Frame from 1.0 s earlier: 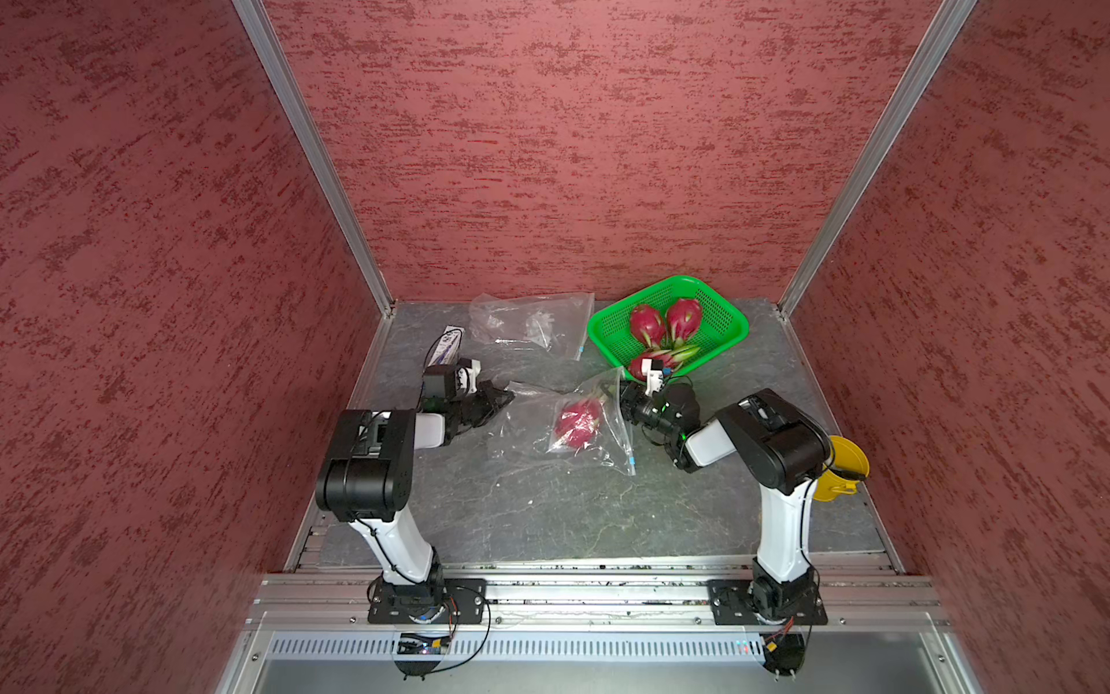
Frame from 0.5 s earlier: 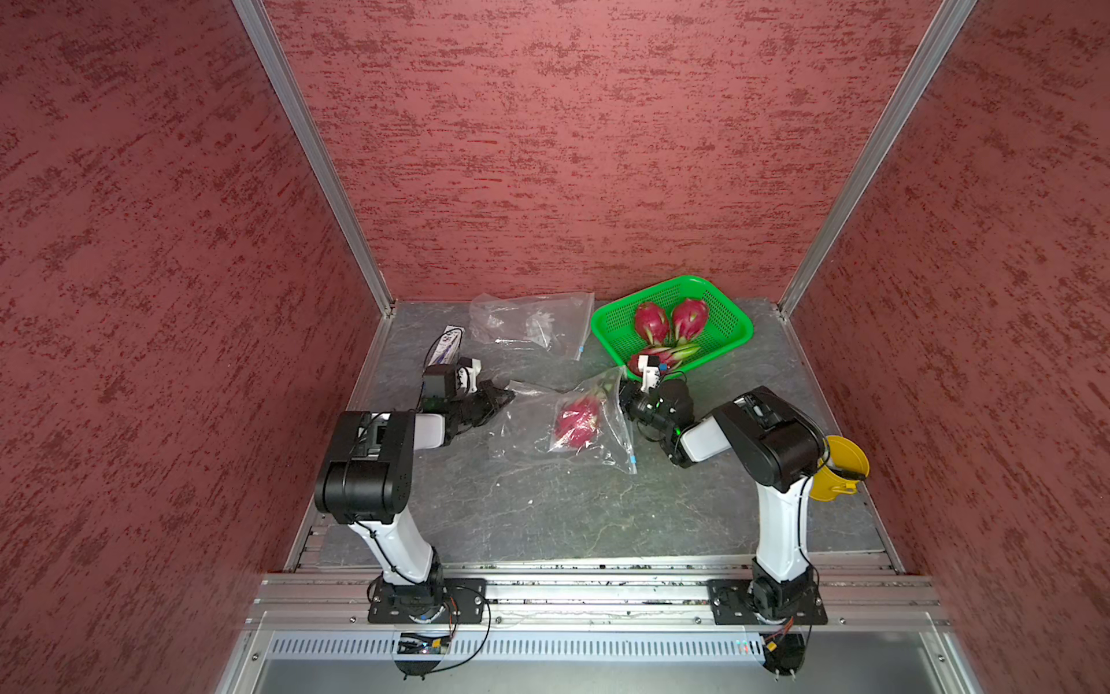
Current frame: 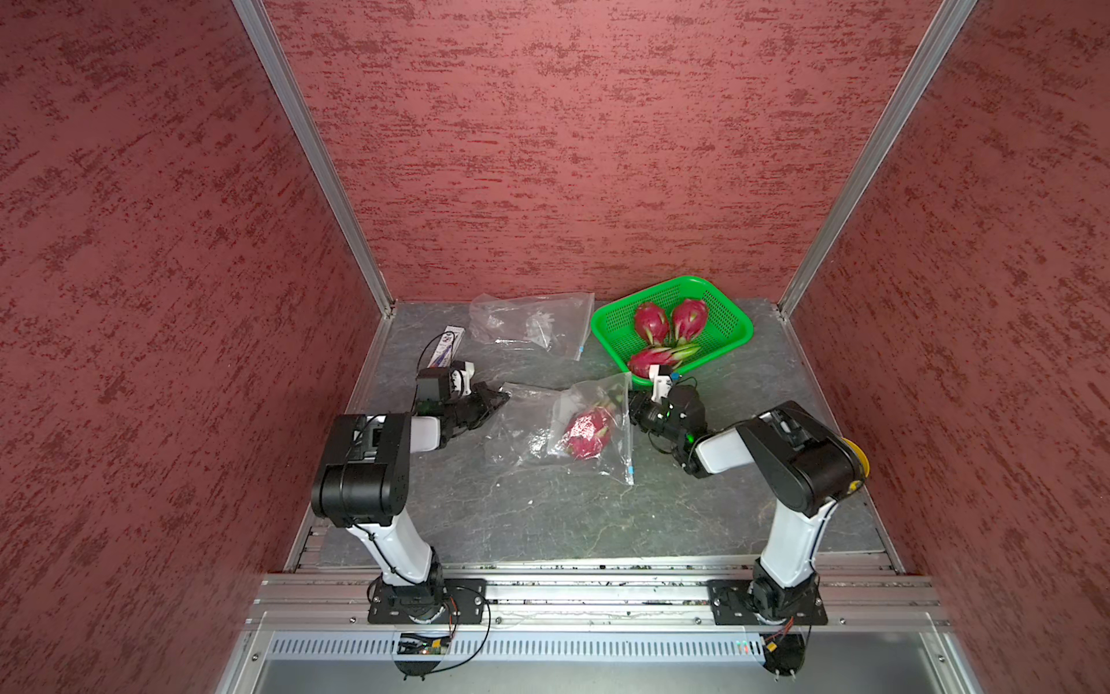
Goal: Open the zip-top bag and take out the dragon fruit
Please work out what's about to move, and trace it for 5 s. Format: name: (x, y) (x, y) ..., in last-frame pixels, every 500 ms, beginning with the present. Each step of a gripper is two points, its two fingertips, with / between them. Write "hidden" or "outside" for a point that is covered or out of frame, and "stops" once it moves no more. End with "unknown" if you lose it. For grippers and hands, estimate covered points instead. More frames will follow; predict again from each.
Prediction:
clear zip-top bag: (562, 427) (560, 420) (561, 419) (558, 428) (559, 434) (564, 438) (565, 439) (565, 439) (554, 429) (522, 402) (509, 394)
pink dragon fruit: (588, 432) (621, 414) (647, 391) (663, 366) (654, 347) (638, 340) (628, 324) stops
robot's left gripper: (508, 396)/(508, 396) (500, 395)/(500, 395) (499, 395)/(499, 395) (497, 396)/(497, 396) (499, 398)/(499, 398) (506, 399)/(506, 399) (506, 399)/(506, 399) (506, 399)/(506, 398) (502, 397)/(502, 397) (452, 374)/(452, 374) (415, 384)/(439, 359)
robot's right gripper: (612, 392)/(612, 393) (637, 376)/(637, 376) (668, 351)/(669, 351) (682, 327)/(682, 328) (662, 301)/(663, 301) (639, 288)/(639, 288) (634, 281)/(635, 281) (628, 296)/(628, 296) (631, 303)/(656, 309) (685, 343)/(720, 352) (723, 380)/(766, 392)

